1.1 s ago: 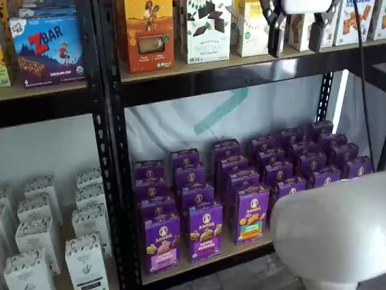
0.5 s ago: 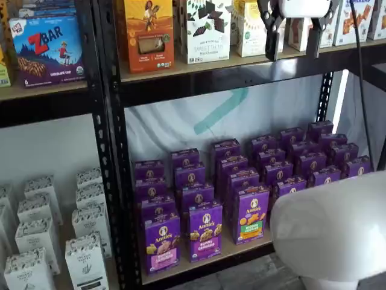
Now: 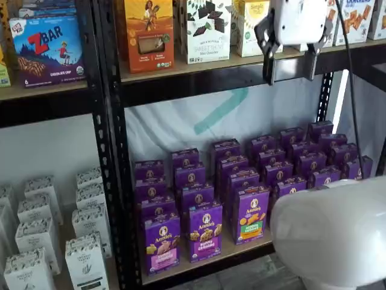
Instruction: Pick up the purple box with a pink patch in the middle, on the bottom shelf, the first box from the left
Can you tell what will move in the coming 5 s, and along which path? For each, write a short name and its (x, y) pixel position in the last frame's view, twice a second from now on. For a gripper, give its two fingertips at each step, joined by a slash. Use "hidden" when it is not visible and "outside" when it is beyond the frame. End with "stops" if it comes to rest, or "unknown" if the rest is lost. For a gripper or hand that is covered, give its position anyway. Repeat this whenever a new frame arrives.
white gripper with black fingers: (270, 85)/(310, 80) (259, 110)/(297, 106) (249, 135)/(285, 131) (238, 161)/(272, 156) (223, 186)/(257, 180) (208, 213)/(241, 206) (193, 233)/(226, 226) (183, 241)/(215, 234) (178, 244)/(208, 237) (174, 245)/(203, 238) (169, 242)/(197, 236)

